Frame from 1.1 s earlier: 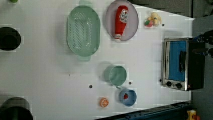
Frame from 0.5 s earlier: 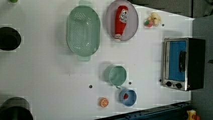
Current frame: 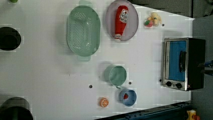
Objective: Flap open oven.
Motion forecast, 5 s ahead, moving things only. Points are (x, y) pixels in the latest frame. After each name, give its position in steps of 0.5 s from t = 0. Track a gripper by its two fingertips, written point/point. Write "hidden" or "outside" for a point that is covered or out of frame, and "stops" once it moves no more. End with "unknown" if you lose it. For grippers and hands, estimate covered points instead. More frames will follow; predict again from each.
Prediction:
blue oven door with black handle: (176, 61) (176, 61) (176, 61) (176, 61) (176, 61) (176, 61) (176, 61) (174, 61) (167, 61) (161, 61) (158, 60)
robot gripper: (201, 72)/(198, 66) (196, 73)/(195, 70) (199, 67)/(199, 65) (195, 65)/(195, 63) (191, 64)/(191, 62) (187, 63)/(187, 61) (183, 63)/(183, 61) (177, 62)/(177, 60) (163, 62)/(163, 60) (152, 63)/(152, 61) (150, 60)/(150, 58)

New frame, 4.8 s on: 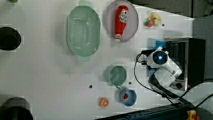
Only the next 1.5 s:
robot gripper: (148, 64)/(148, 62) (152, 55)/(152, 53) (173, 57)/(174, 55) (200, 60)/(200, 58)

